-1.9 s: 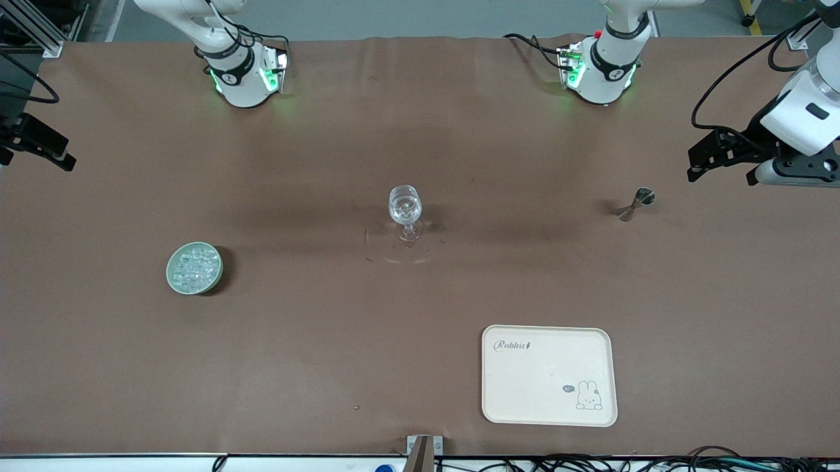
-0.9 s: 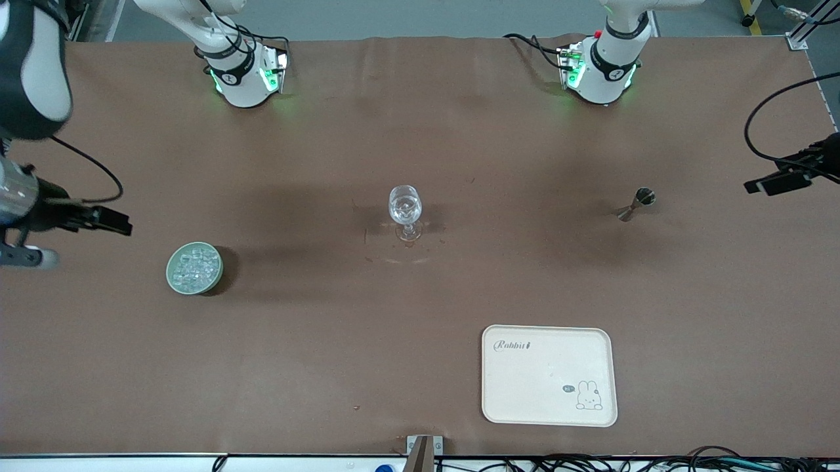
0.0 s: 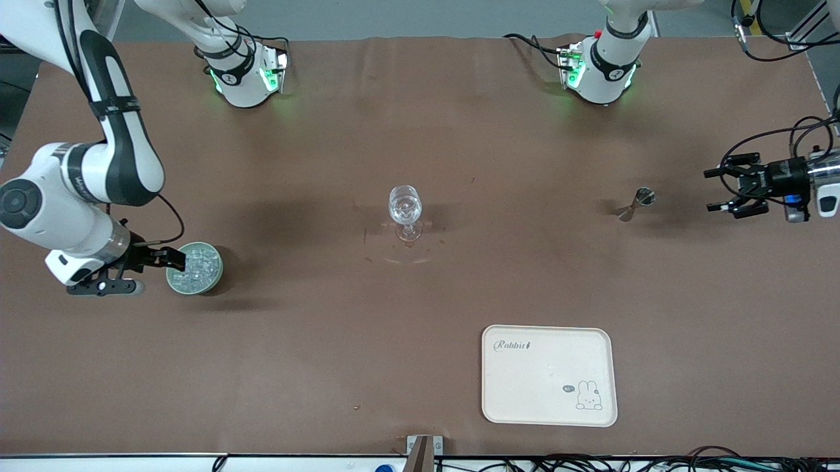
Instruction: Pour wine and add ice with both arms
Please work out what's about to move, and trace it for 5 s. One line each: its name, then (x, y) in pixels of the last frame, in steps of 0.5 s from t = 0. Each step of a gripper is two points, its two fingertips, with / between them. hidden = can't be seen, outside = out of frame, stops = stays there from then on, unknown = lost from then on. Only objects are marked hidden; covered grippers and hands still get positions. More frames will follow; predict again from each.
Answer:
clear ice cube: (198, 267) (198, 267) (198, 267) (198, 267) (198, 267) (198, 267) (195, 268) (191, 269) (155, 255) (107, 237) (59, 190)
robot's left gripper: (708, 208)/(704, 177) (684, 222)/(678, 191) (670, 226)/(662, 195) (651, 229)/(642, 198) (637, 223)/(627, 194) (638, 220)/(629, 196) (636, 216)/(629, 199) (634, 215)/(628, 199) (631, 210)/(629, 203) (638, 207)/(635, 200) (635, 204)/(633, 196)
robot's right gripper: (141, 268)/(180, 267) (163, 266)/(195, 265) (175, 268)/(197, 267) (178, 270)/(200, 269) (180, 271)/(198, 270) (180, 271)/(198, 270) (186, 271)/(198, 271) (183, 269)/(194, 268) (150, 261)/(161, 261) (101, 234)/(115, 234) (56, 183)/(72, 184)

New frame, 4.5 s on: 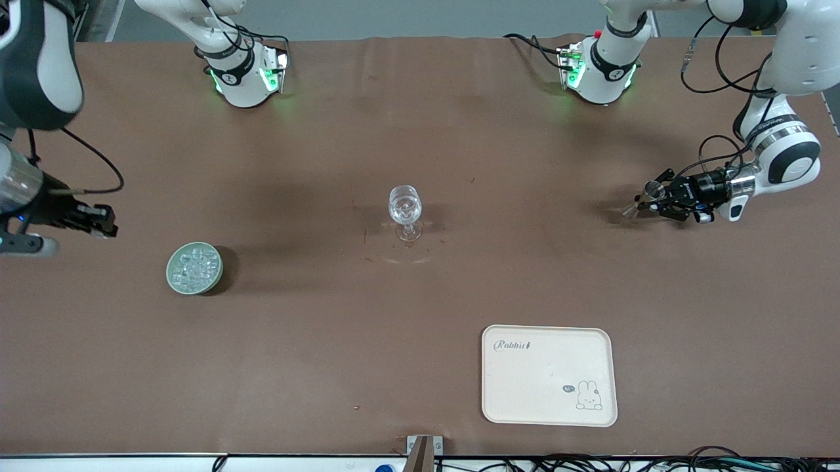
metal jigger: (639, 202) (637, 196) (601, 188) (542, 187) (483, 186) (440, 189) (428, 196) (421, 200) stops
clear ice cube: (105, 236) (57, 188) (45, 177) (47, 180) (49, 184) stops
robot's left gripper: (638, 207)/(636, 200) (634, 203)/(632, 196) (597, 196)/(596, 187) (525, 189)/(527, 181) (469, 191)/(470, 183) (438, 202)/(440, 194) (434, 212)/(437, 204) (429, 216)/(431, 208) stops
robot's right gripper: (99, 231)/(113, 232) (54, 182)/(71, 183) (46, 172)/(63, 173) (45, 188)/(62, 189) (47, 183)/(64, 184) (50, 182)/(67, 183) stops

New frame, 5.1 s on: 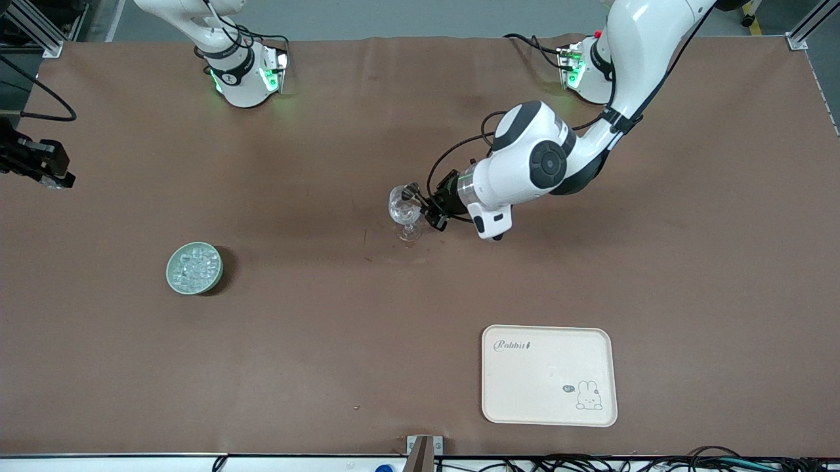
metal jigger: (416, 197) (435, 198) (508, 206) (586, 215) (632, 209) (646, 203) stops
clear ice cube: (52, 185) (64, 181) (162, 164) (269, 144) (352, 157) (395, 179) (405, 198) (409, 205) stops
robot's left gripper: (423, 212)/(426, 204) (436, 210)/(439, 202) (496, 218)/(498, 210) (583, 230)/(584, 221) (635, 215)/(634, 207) (642, 205)/(641, 199) (635, 206)/(634, 200) (636, 209)/(634, 196) (657, 217)/(651, 189) (701, 222)/(697, 195) (748, 224)/(756, 202)
robot's right gripper: (54, 181)/(71, 182) (62, 178)/(78, 179) (157, 156)/(173, 160) (270, 130)/(284, 135) (353, 154)/(366, 159) (389, 175)/(401, 180) (387, 189)/(399, 193) stops

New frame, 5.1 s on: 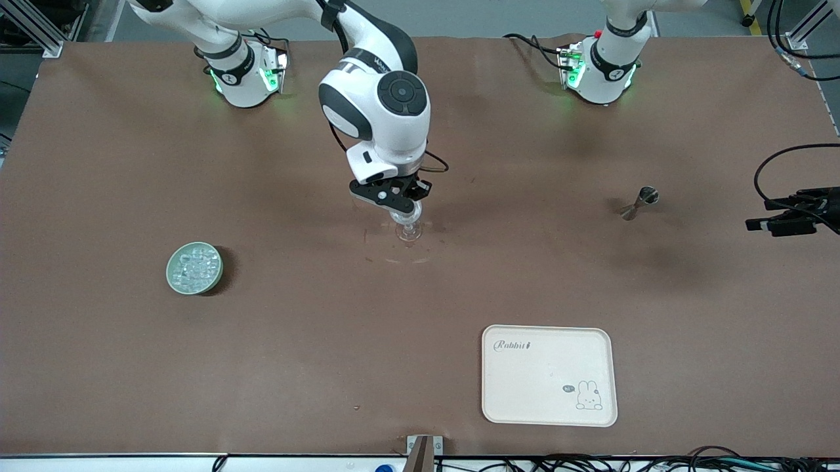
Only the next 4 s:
robot's left gripper: (748, 225)/(764, 206) (727, 218)/(767, 212) (735, 207)/(787, 207) (726, 200)/(781, 203) (690, 191)/(744, 196) (687, 185)/(740, 189) (686, 188)/(739, 192) (686, 188)/(739, 192) (693, 188)/(747, 189)
robot's right gripper: (390, 194)/(403, 199) (384, 192)/(409, 201) (341, 191)/(382, 207) (202, 194)/(254, 211) (73, 180)/(131, 191) outside/(56, 176) outside/(45, 186) (3, 182)/(61, 190) (6, 181)/(63, 188)

